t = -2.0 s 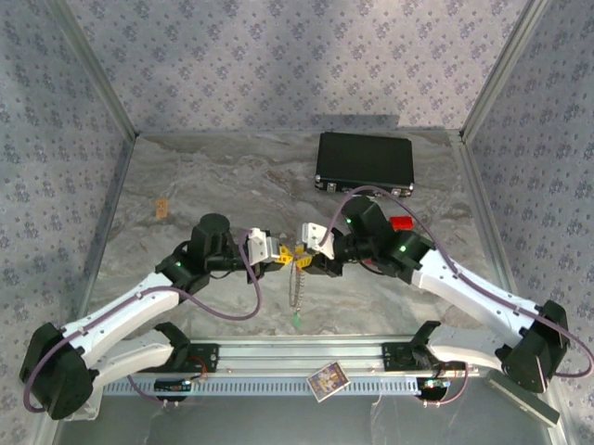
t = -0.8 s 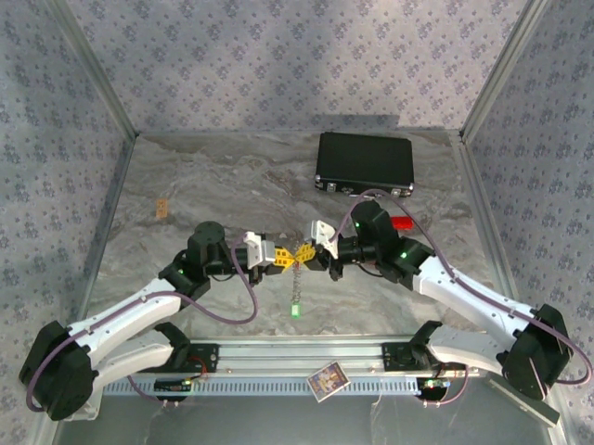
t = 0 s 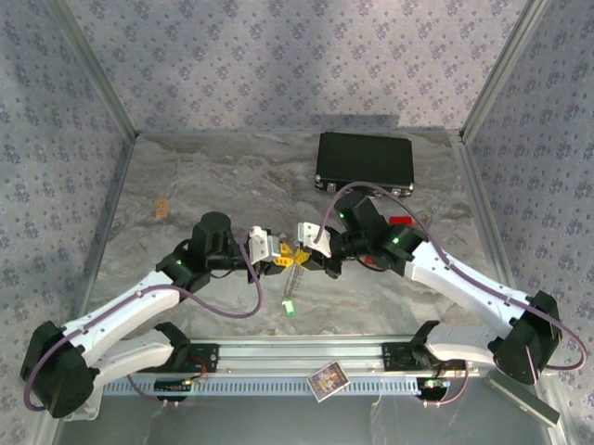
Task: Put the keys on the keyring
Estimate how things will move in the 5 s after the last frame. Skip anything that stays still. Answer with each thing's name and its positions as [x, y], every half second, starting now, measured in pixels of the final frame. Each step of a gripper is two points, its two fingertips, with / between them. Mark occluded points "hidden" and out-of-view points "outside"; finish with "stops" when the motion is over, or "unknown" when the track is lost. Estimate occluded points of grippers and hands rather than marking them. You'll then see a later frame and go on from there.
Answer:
key with green tag: [289, 307] [296, 313] [300, 309] [300, 312] [297, 317] [293, 315] stops

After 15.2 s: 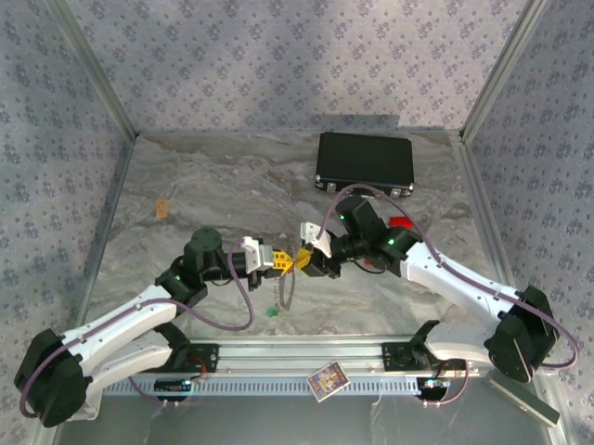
large metal keyring: [286, 277] [289, 277] [292, 276] [292, 275] [293, 275] [295, 273] [293, 269] [292, 268] [293, 268] [297, 272] [298, 275]
key with green tag: [273, 311] [280, 314] [287, 316] [290, 316] [294, 315] [297, 314] [299, 310] [299, 306] stops

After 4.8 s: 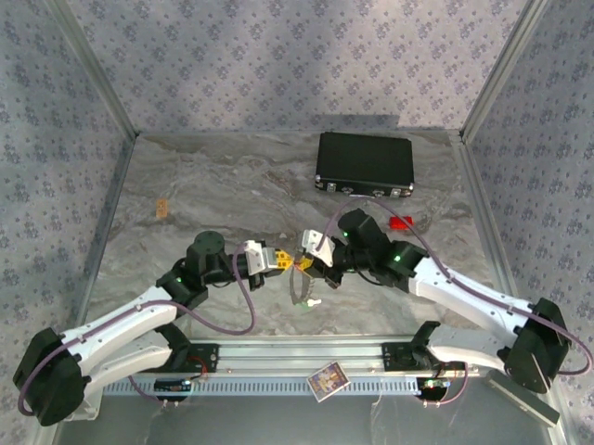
large metal keyring: [300, 275] [300, 276] [287, 274] [266, 269] [245, 264] [271, 271] stops
key with green tag: [309, 304] [299, 309] [279, 308] [251, 302] [224, 297] [236, 273] stops
key with red tag: [297, 265] [301, 259] [294, 256] [280, 252] [267, 249] hidden hidden [315, 278] stops
robot's left gripper: [292, 261]/[292, 261] [291, 260]/[291, 260] [282, 239]/[288, 258] [171, 203]/[199, 206] [166, 217]/[192, 213] [168, 220]/[195, 216] [160, 221]/[192, 216] [156, 222]/[191, 217] [163, 226]/[196, 221] [173, 220]/[204, 219] [169, 212]/[200, 210]
robot's right gripper: [300, 266]/[300, 266] [305, 261]/[305, 261] [307, 255]/[307, 255] [246, 247]/[246, 246] [265, 246]/[265, 246] [306, 269]/[306, 269] [321, 287]/[321, 276] [358, 224]/[370, 215] [394, 217]/[408, 216] [395, 214]/[409, 213] [396, 216]/[416, 215]

